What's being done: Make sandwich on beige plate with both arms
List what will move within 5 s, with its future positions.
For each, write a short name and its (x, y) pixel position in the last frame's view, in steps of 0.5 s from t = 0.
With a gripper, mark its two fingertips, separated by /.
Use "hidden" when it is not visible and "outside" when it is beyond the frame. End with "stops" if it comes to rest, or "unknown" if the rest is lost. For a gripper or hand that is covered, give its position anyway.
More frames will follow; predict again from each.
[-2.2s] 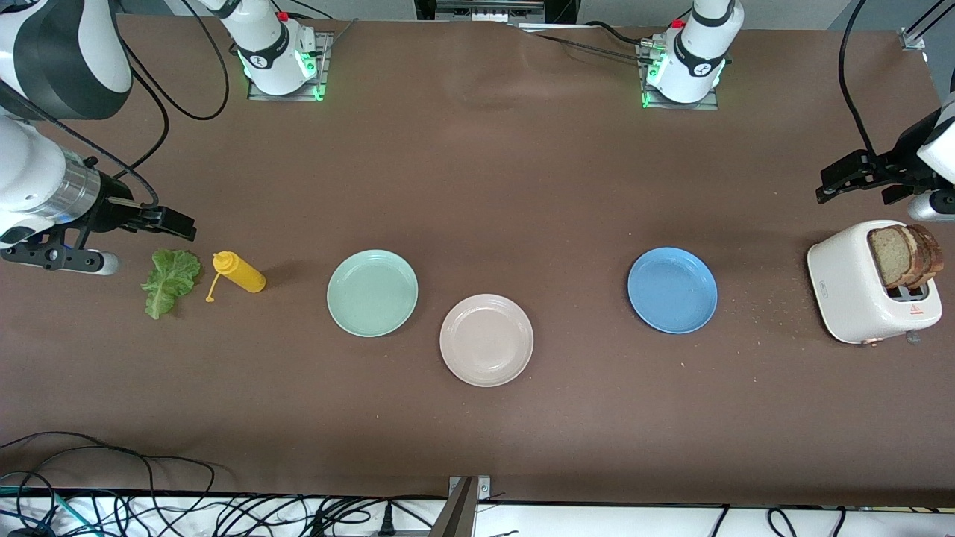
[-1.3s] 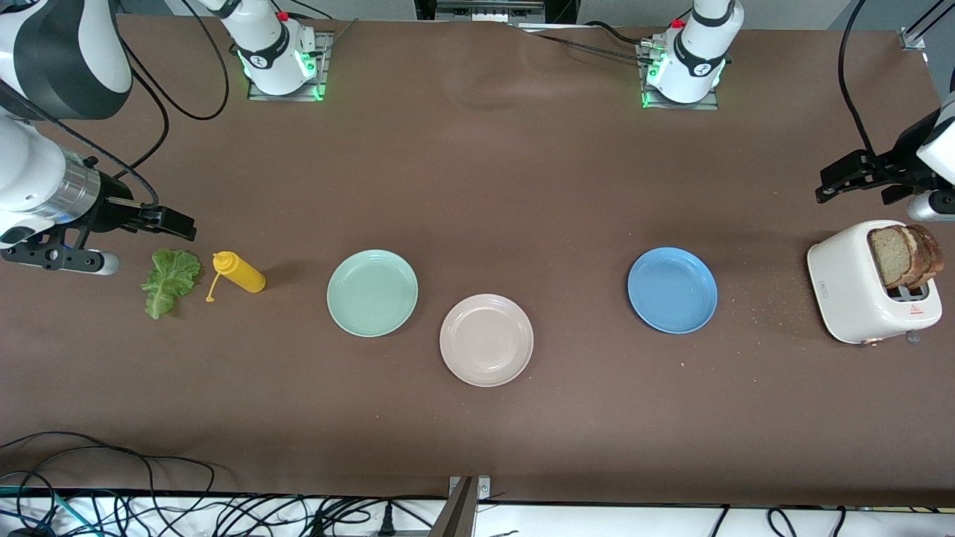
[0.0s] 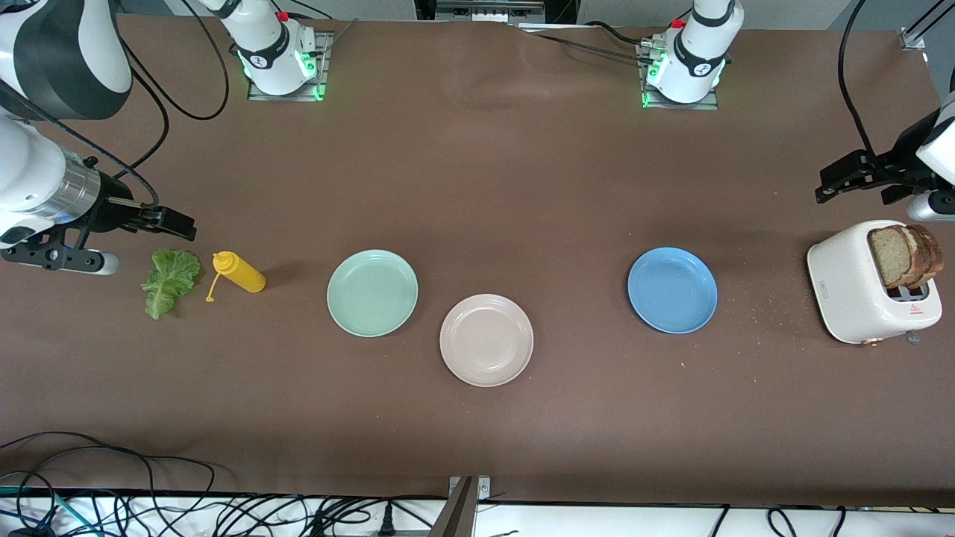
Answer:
robot's left gripper: (819, 197)/(881, 198) (819, 197)/(881, 198) (819, 197)/(880, 198) (820, 207)/(879, 207) (858, 225)/(914, 217) (872, 242)/(927, 232) (893, 255)/(948, 247) (880, 267)/(932, 259) (878, 267)/(927, 260) (877, 267)/(920, 260) (892, 254)/(910, 251)

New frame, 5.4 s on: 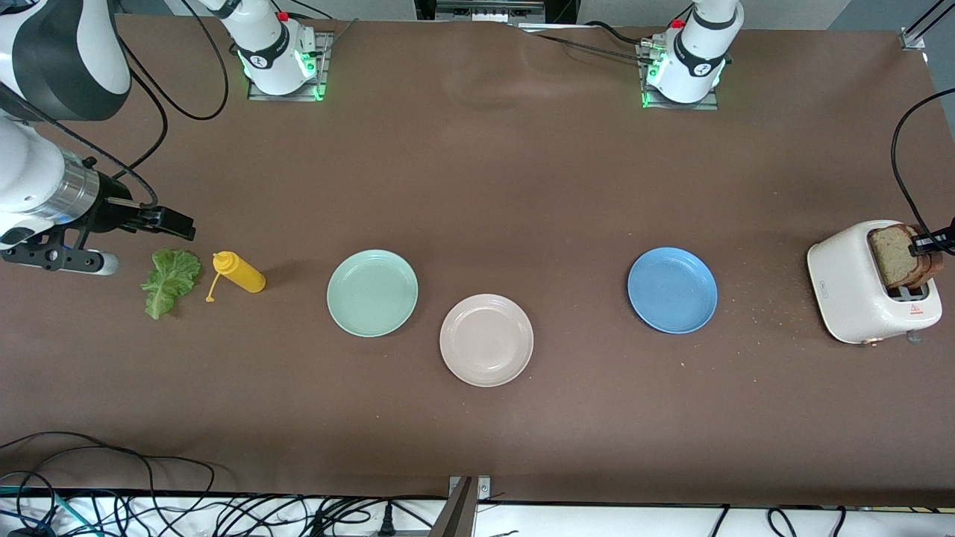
light brown bread slice: (891, 258) (896, 265) (889, 269) (848, 266) (760, 261) (663, 276) (565, 292) (541, 300) (517, 309) (507, 329) (490, 338)
robot's left gripper: (913, 251)/(918, 250) (915, 254)/(919, 253) (917, 258)/(922, 257) (870, 251)/(874, 251) (784, 248)/(787, 248) (668, 267)/(670, 267) (590, 292)/(592, 292) (573, 306)/(574, 305) (542, 310)/(543, 309) (531, 328)/(532, 327) (512, 334)/(513, 334)

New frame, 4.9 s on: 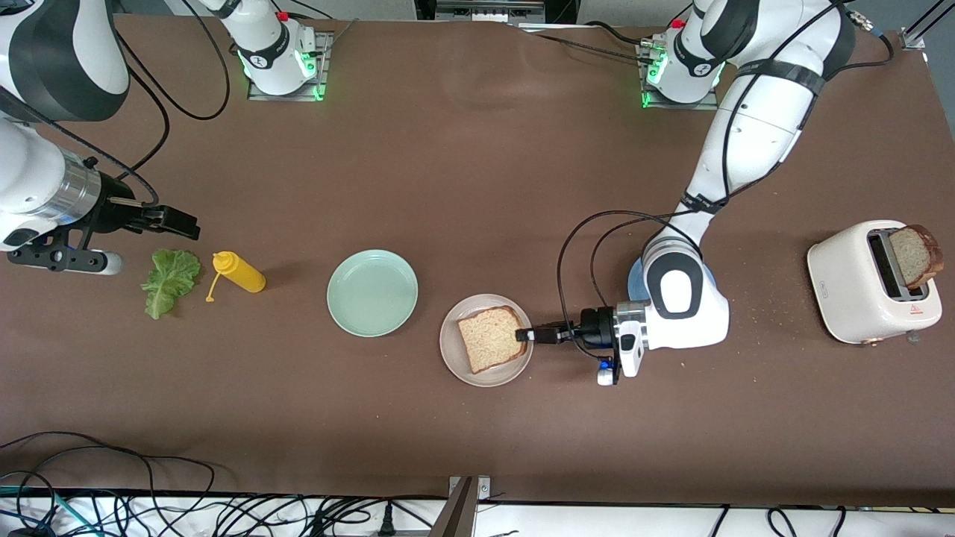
robot's left gripper: (515, 335)/(516, 334) (502, 333)/(503, 332) (504, 339)/(511, 337) (516, 348)/(529, 344) (535, 352)/(554, 348) (607, 349)/(633, 348) (683, 314)/(720, 314) (732, 267)/(779, 268) (780, 230)/(833, 229) (793, 205)/(848, 202) (807, 199)/(864, 193)
robot's right gripper: (143, 228)/(194, 234) (140, 228)/(192, 234) (74, 228)/(126, 233) (72, 241)/(123, 241) (110, 256)/(154, 254) (128, 260)/(170, 257) (132, 272)/(173, 270) (143, 273)/(179, 272) (159, 274)/(172, 274) (160, 276)/(164, 276) (145, 268)/(148, 268)

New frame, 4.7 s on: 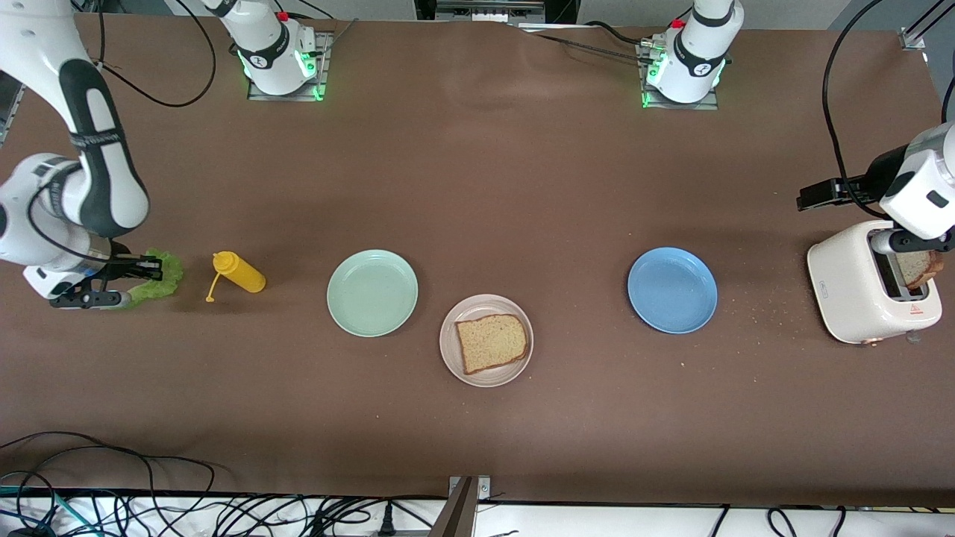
green lettuce leaf: (154, 277) (161, 272) (298, 279) (386, 289) (435, 304) (467, 323) (484, 329) (486, 332) (487, 336) (492, 338) (498, 338)
robot's right gripper: (154, 275)/(158, 275) (160, 268)/(164, 268) (303, 266)/(307, 265) (397, 278)/(401, 277) (439, 299)/(442, 300) (475, 322)/(477, 324) (495, 322)/(496, 325) (494, 325)/(495, 328) (492, 333)/(494, 336) (492, 331)/(499, 340) (491, 328)/(503, 349)

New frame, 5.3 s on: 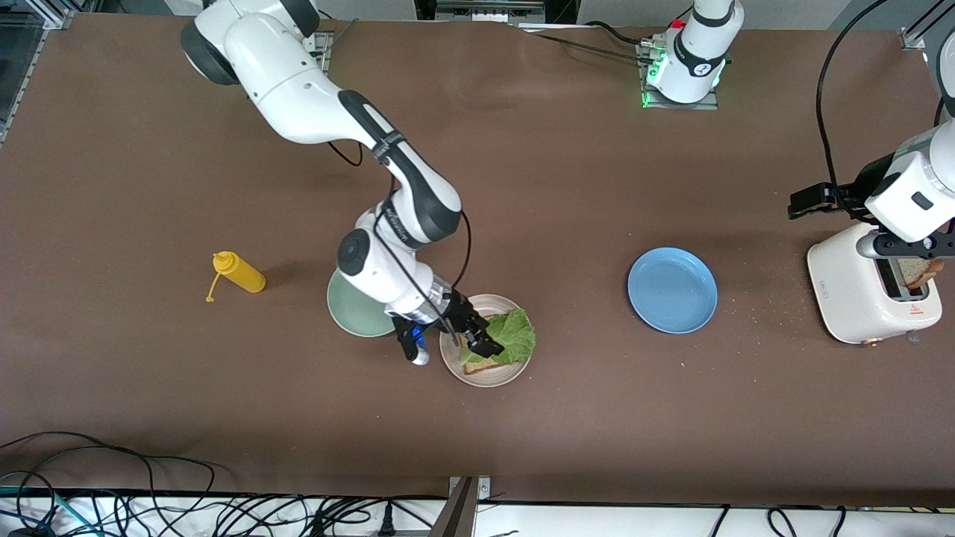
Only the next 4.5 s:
yellow mustard bottle: (239, 272) (239, 272) (239, 272) (239, 272) (239, 272) (239, 272) (239, 272) (239, 273) (247, 283) (281, 302)
robot's right gripper: (487, 327)/(500, 349) (404, 312)/(428, 339) (268, 287)/(307, 298) (164, 281)/(203, 274) (156, 281)/(185, 260) (180, 277)/(197, 247) (212, 289)/(223, 253) (228, 297)/(239, 259) (256, 292)/(260, 274) (289, 312)/(292, 300)

